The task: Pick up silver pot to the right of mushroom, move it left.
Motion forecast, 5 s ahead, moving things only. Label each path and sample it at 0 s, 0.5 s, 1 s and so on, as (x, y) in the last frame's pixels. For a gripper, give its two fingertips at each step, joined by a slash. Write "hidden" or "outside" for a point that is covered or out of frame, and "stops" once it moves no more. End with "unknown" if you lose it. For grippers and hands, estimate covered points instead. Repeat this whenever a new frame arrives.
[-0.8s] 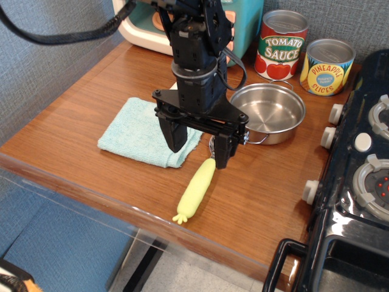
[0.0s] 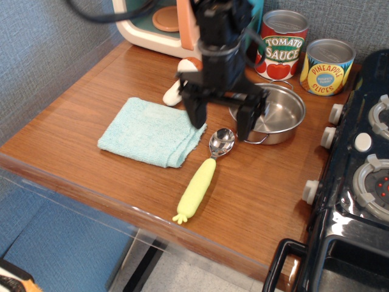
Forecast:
silver pot: (267, 114) (267, 114) (267, 114) (269, 113) (271, 112) (235, 99) (173, 79) (121, 64) (112, 73) (111, 78) (111, 78)
black robot gripper: (198, 127)/(242, 139) (210, 102)/(251, 112) (206, 108)/(246, 116) (216, 111)/(244, 116) (227, 114)/(241, 115) (195, 102)/(204, 103) (136, 81)/(144, 82) (87, 66)/(96, 68) (84, 76)/(92, 77) (77, 76)/(95, 80) (67, 53)/(96, 59)

